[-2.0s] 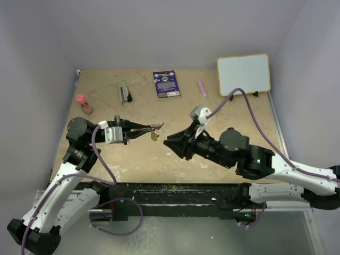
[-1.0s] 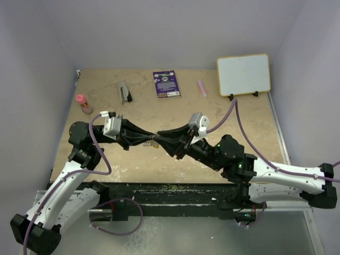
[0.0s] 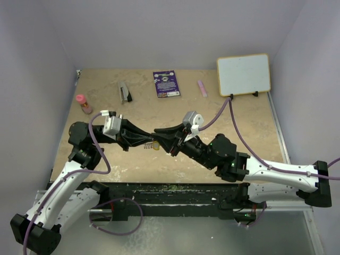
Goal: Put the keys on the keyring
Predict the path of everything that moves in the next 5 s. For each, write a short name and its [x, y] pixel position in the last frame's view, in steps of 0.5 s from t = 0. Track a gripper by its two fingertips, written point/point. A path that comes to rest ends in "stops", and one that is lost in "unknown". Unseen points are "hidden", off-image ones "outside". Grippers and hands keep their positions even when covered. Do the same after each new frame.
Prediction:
large keyring with clips and yellow tag: [152, 143] [151, 145] [150, 146] [159, 148] [166, 146] [164, 139] [162, 136] [162, 134] [158, 137] [161, 139] [162, 137]
robot's left gripper: [156, 137]/[156, 138] [156, 136]/[156, 137] [156, 131]/[157, 140] [155, 131]/[155, 141] [157, 133]/[157, 142] [167, 144]/[165, 151] [160, 136]/[162, 144] [158, 127]/[160, 136] [163, 131]/[163, 133] [162, 131]/[162, 132] [159, 129]/[159, 130]
robot's right gripper: [151, 132]/[153, 130] [151, 131]/[151, 131] [152, 131]/[152, 131] [162, 134]/[162, 134] [169, 126]/[169, 126] [166, 123]/[166, 123] [164, 124]/[164, 124] [165, 123]/[165, 123] [163, 122]/[163, 122] [164, 125]/[164, 125] [161, 128]/[161, 128]

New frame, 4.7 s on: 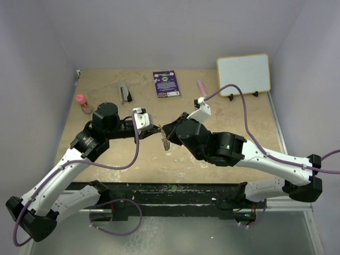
large keyring with clips and yellow tag: [165, 138] [160, 137] [158, 135] [161, 138] [161, 149] [157, 156] [160, 147] [160, 147] [159, 147] [159, 149] [159, 153]
robot's left gripper: [161, 129]/[161, 129] [159, 128]/[159, 129] [157, 129]/[157, 130] [155, 125]/[156, 134] [157, 125]/[155, 151] [162, 132]/[158, 157] [161, 130]/[160, 152] [163, 133]/[163, 144] [162, 140]/[162, 145] [161, 141]/[160, 146] [158, 140]/[156, 148]
robot's right gripper: [164, 126]/[164, 126] [161, 129]/[161, 129] [162, 130]/[162, 130] [162, 133]/[162, 133] [162, 137]/[162, 137] [160, 141]/[160, 141] [163, 134]/[163, 134] [162, 134]/[162, 134] [161, 139]/[161, 139] [159, 145]/[159, 145] [159, 146]/[159, 146]

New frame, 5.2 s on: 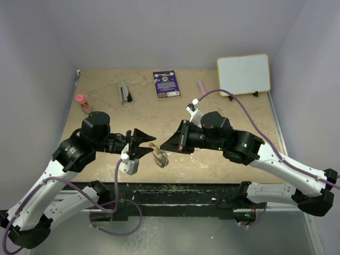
large keyring with clips and yellow tag: [159, 155] [160, 156] [161, 158] [159, 154] [160, 152] [158, 155] [156, 153] [159, 147] [160, 142] [160, 144] [160, 146]
robot's left gripper: [156, 139]/[154, 149] [153, 140]/[151, 152] [157, 155]/[155, 165] [160, 149]/[158, 162] [161, 152]/[161, 152] [159, 151]/[159, 151] [158, 150]/[158, 151] [157, 147]/[157, 147] [157, 141]/[157, 141] stops
robot's right gripper: [161, 147]/[161, 147] [163, 148]/[163, 148] [162, 145]/[162, 145] [161, 145]/[161, 145] [160, 145]/[160, 145] [163, 146]/[163, 146] [163, 144]/[163, 144] [161, 141]/[161, 141] [159, 142]/[159, 142] [164, 138]/[164, 138] [163, 139]/[163, 139]

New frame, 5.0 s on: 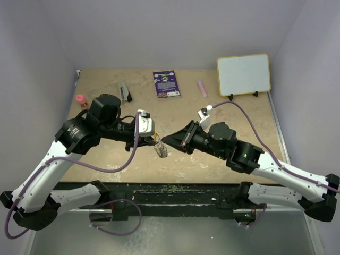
large keyring with clips and yellow tag: [160, 146] [155, 148] [157, 148] [156, 150] [158, 150] [156, 151] [157, 151] [158, 153] [158, 153] [158, 152] [160, 151]
robot's right gripper: [163, 139]/[163, 139] [156, 142]/[156, 142] [156, 144]/[156, 144] [158, 143]/[158, 143] [159, 139]/[162, 144] [165, 137]/[170, 138] [168, 142]/[172, 138] [159, 148]/[162, 142] [158, 146]/[159, 144] [161, 144]/[161, 144] [163, 141]/[163, 141]

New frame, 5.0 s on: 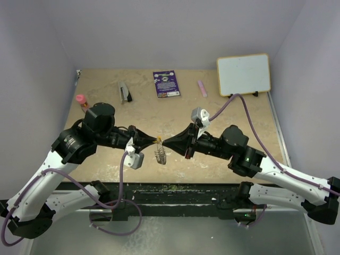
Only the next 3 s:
large keyring with clips and yellow tag: [160, 151] [162, 151] [161, 153] [160, 149] [162, 145] [160, 133] [172, 135]
robot's left gripper: [157, 141]/[157, 141] [158, 140]/[158, 141] [157, 142]/[157, 142] [155, 140]/[155, 141] [159, 135]/[159, 135] [160, 126]/[160, 127] [170, 123]/[170, 123]
robot's right gripper: [163, 141]/[163, 141] [160, 140]/[160, 140] [158, 140]/[158, 140] [159, 140]/[159, 140] [158, 140]/[158, 140] [173, 142]/[185, 133] [190, 145]/[209, 147]

